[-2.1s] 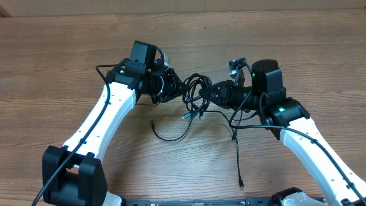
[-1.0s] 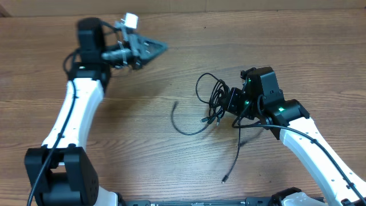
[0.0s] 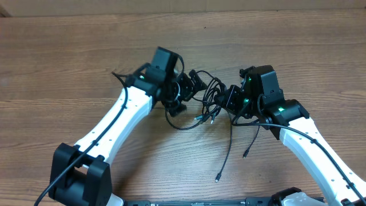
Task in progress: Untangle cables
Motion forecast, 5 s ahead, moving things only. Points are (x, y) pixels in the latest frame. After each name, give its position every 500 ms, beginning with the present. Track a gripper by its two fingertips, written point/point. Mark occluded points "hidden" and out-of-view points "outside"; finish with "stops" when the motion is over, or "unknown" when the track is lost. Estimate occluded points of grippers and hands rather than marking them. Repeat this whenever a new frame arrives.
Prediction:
short black cable: (219, 114) (215, 113) (206, 94) (214, 99) (220, 105) (221, 106) (220, 109) (206, 94) (200, 77) (183, 77) (175, 86)
robot's left gripper: (187, 106)/(206, 87) (199, 103)/(204, 94) (184, 66)/(184, 66) (133, 33)/(133, 32) (178, 95)/(188, 80) (197, 114)/(205, 101) (203, 106)/(203, 106) (184, 81)/(184, 81) (168, 41)/(168, 41) (146, 21)/(145, 18) (160, 59)/(163, 46)
robot's right gripper: (217, 99)/(217, 99) (214, 100)/(214, 100) (221, 105)/(222, 105) (225, 105)/(226, 105) (220, 100)/(220, 100) (216, 101)/(216, 102) (215, 103)/(215, 103) (224, 107)/(224, 107) (235, 105)/(235, 105) (230, 108)/(230, 108) (206, 102)/(206, 102)

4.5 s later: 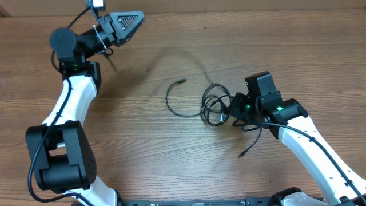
short black cable: (183, 77) (175, 86) (168, 95) (160, 100) (154, 100) (152, 99) (160, 97) (174, 94) (189, 91) (187, 80) (170, 64)
long coiled black cable: (213, 108) (207, 111) (201, 114) (197, 116) (197, 115) (198, 114) (201, 110) (206, 106) (211, 101) (195, 103) (178, 107)
robot's left gripper: (146, 21)/(145, 18) (160, 59)/(163, 46) (184, 71)/(190, 67) (164, 113)/(187, 102) (188, 123)/(206, 108) (203, 133)/(212, 122) (205, 116)/(205, 116) (208, 77)/(208, 77) (215, 78)/(215, 78) (206, 55)/(206, 55) (162, 30)/(162, 30)
robot's right gripper: (230, 108)/(230, 108) (206, 102)/(206, 102) (202, 90)/(205, 92) (230, 102)/(238, 108) (247, 105)/(255, 112) (248, 107)/(255, 115) (248, 113)/(255, 119) (237, 104)/(244, 109) (222, 89)/(230, 92) (212, 100)/(226, 102) (208, 101)/(225, 103)

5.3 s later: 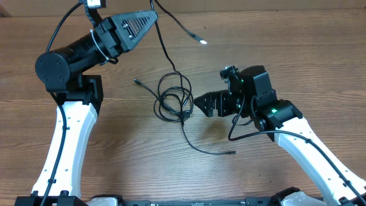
short black cable: (169, 60) (167, 57) (163, 54) (186, 26) (197, 54) (189, 66) (194, 88) (200, 110) (209, 130) (223, 140) (226, 142)
long coiled black cable: (177, 107) (175, 105) (173, 103) (187, 97) stops
robot's left gripper: (155, 15)/(155, 15) outside outside (143, 25)/(143, 24) (181, 59)/(181, 59) (181, 75)/(181, 75) (192, 80)/(192, 81) (195, 82)/(195, 82) (189, 76)/(196, 95) (180, 75)/(194, 95) (179, 75)/(193, 94)
robot's right gripper: (196, 101)/(217, 96) (169, 116)/(185, 106) (183, 99)/(183, 99) (231, 31)/(231, 31) (210, 55)/(211, 55) (200, 65)/(201, 65) (196, 67)/(200, 68) (197, 67)/(198, 68) (220, 91)/(220, 91) (261, 127)/(261, 127) (258, 150)/(260, 152)

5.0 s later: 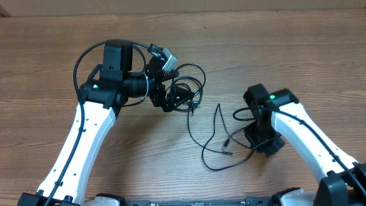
short black cable: (226, 142) (229, 140) (233, 126) (268, 100) (335, 80) (360, 92) (348, 90) (339, 87) hidden hidden (339, 86)
robot's left gripper: (179, 75)/(193, 94) (179, 75)/(193, 94) (177, 74)/(192, 93) (168, 71)/(187, 88) (155, 67)/(178, 83) (154, 67)/(177, 83) (154, 67)/(177, 83) (154, 67)/(177, 83) (153, 57)/(177, 74) (111, 71)/(139, 75) (98, 82)/(125, 76)
robot's right gripper: (258, 150)/(260, 152) (246, 153)/(254, 165) (252, 152)/(252, 152) (290, 86)/(290, 86) outside outside outside (353, 32)/outside (255, 45)/(278, 60) (209, 81)/(227, 87) (185, 98)/(196, 99)

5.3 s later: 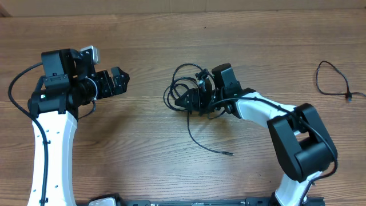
long coiled black cable: (187, 97) (184, 97) (185, 97) (188, 101) (190, 105) (190, 105) (190, 105) (190, 105) (190, 105) (182, 103) (190, 94)
robot's left gripper: (103, 84)/(129, 77) (122, 94)/(143, 85) (159, 102)/(180, 96) (159, 114)/(176, 108) (154, 112)/(166, 108) (155, 105)/(172, 99) (166, 87)/(180, 86) (163, 85)/(176, 84) (168, 88)/(168, 88) (167, 64)/(167, 64) (185, 65)/(185, 65)
robot's right gripper: (178, 103)/(187, 105) (179, 96)/(179, 96) (183, 88)/(183, 88) (209, 65)/(209, 65) (226, 68)/(228, 71) (209, 98)/(225, 102) (211, 97)/(229, 101) (211, 98)/(230, 102) (212, 101)/(232, 106) (200, 110)/(221, 118) (197, 97)/(215, 107)

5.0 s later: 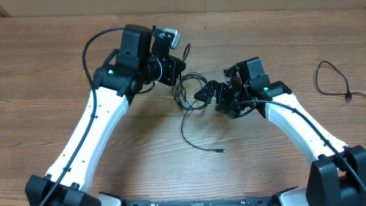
long coiled black cable: (190, 94) (191, 88) (209, 77) (244, 80) (268, 95) (265, 89) (271, 90) (255, 94) (239, 99) (229, 101) (229, 101)
robot's left gripper: (185, 65)/(185, 65) (185, 54)/(185, 54) (132, 31)/(132, 31) (74, 27)/(74, 27) (59, 41)/(59, 40) (99, 40)/(104, 37) (114, 42)/(120, 39) (114, 44)/(121, 40) (111, 51)/(122, 45) (128, 63)/(148, 56) (193, 82)/(207, 87)
robot's right gripper: (197, 97)/(215, 107) (202, 87)/(222, 103) (237, 90)/(257, 108) (286, 84)/(302, 108) (264, 90)/(264, 90) (254, 77)/(272, 88) (274, 75)/(293, 88) (261, 83)/(269, 89) (218, 106)/(218, 106) (223, 85)/(237, 91) (276, 84)/(292, 99)

